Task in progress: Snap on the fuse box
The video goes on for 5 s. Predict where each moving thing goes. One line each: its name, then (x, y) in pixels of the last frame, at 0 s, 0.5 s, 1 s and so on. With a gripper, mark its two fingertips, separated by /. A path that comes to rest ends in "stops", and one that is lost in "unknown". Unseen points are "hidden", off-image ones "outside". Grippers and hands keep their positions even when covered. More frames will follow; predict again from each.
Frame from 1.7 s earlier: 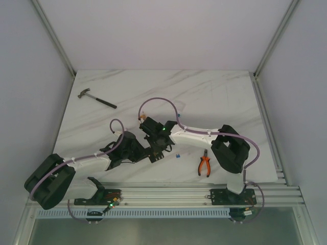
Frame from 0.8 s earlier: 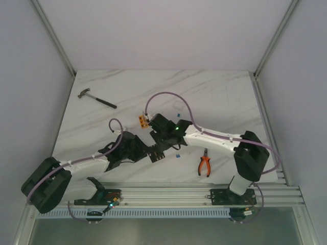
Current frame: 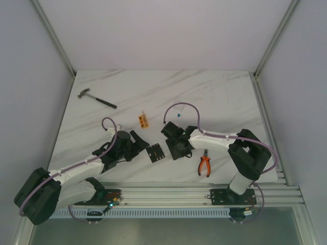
left gripper: (133, 131)/(149, 145) (133, 130)/(150, 144) (133, 129)/(150, 143) (135, 123)/(152, 138) (136, 115)/(153, 131) (133, 116)/(150, 131) stops
right gripper: (174, 160)/(184, 156) (174, 158)/(183, 155) (174, 157)/(182, 154) (174, 154)/(180, 151) (173, 147)/(179, 145) (168, 138)/(177, 136) (166, 137)/(177, 134) (170, 141)/(182, 137) (171, 136)/(181, 133) (171, 138)/(180, 134) (172, 138)/(178, 135)

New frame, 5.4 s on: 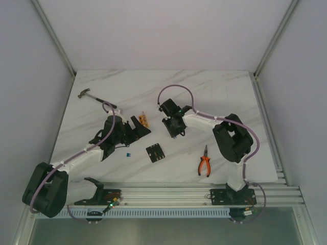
blue blade fuse: (175, 136) hidden hidden hidden hidden hidden (158, 129) (161, 134) (162, 136) stops
left gripper: (133, 116)/(151, 132) (145, 122)/(158, 130) (156, 128)/(161, 130) (157, 128)/(160, 130) (157, 128)/(159, 129) (157, 128)/(158, 129) (157, 130)/(158, 132) (161, 135)/(161, 137) (162, 138)/(162, 140) stops
right gripper: (173, 137)/(177, 136) (166, 130)/(169, 131) (159, 126)/(162, 129) (157, 125)/(160, 129) (156, 125)/(159, 129) (157, 125)/(161, 130) (161, 125)/(166, 132) (164, 128)/(162, 135) (163, 132)/(163, 137) (163, 134)/(163, 138) (163, 135)/(163, 137)

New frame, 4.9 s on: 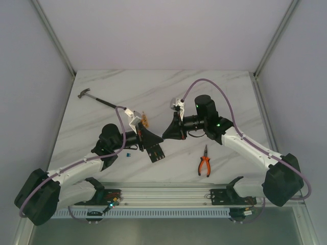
left gripper: (162, 139)/(163, 141) (161, 136)/(162, 138) (150, 133)/(158, 142) (139, 131)/(153, 147) (140, 133)/(152, 149) stops
right gripper: (162, 136)/(163, 138) (163, 133)/(164, 135) (162, 141)/(164, 143) (161, 150)/(163, 152) (159, 150)/(161, 152) stops

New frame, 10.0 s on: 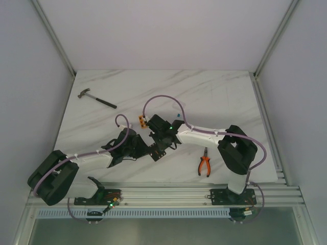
left gripper: (141, 135)/(150, 151) (141, 135)/(150, 151) (140, 135)/(150, 151) (140, 135)/(150, 151) (140, 135)/(150, 151) (140, 134)/(151, 150) (140, 131)/(151, 147) (140, 128)/(152, 144) (140, 125)/(153, 141) (140, 122)/(153, 138) (140, 119)/(154, 135)
right gripper: (160, 151)/(163, 150) (160, 150)/(163, 149) (160, 150)/(163, 149) (159, 149)/(162, 148) (160, 151)/(163, 150) (162, 150)/(165, 149) (164, 146)/(168, 144) (166, 142)/(171, 140) (168, 138)/(173, 135) (170, 134)/(176, 131) (172, 129)/(178, 126)

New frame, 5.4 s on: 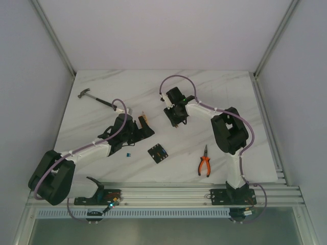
left gripper: (141, 116)/(154, 133) (141, 117)/(155, 132) (141, 117)/(155, 132) (142, 117)/(156, 132) (142, 117)/(156, 131) (142, 117)/(156, 131) (143, 117)/(157, 131) (143, 117)/(157, 131) (143, 117)/(157, 131) (143, 117)/(158, 131) (147, 118)/(163, 131)
right gripper: (173, 127)/(180, 123) (173, 128)/(180, 124) (173, 129)/(180, 125) (173, 130)/(181, 126) (173, 131)/(181, 127) (173, 133)/(181, 127) (173, 134)/(181, 129) (174, 134)/(181, 130) (174, 134)/(180, 130) (176, 133)/(179, 131) (176, 132)/(179, 131)

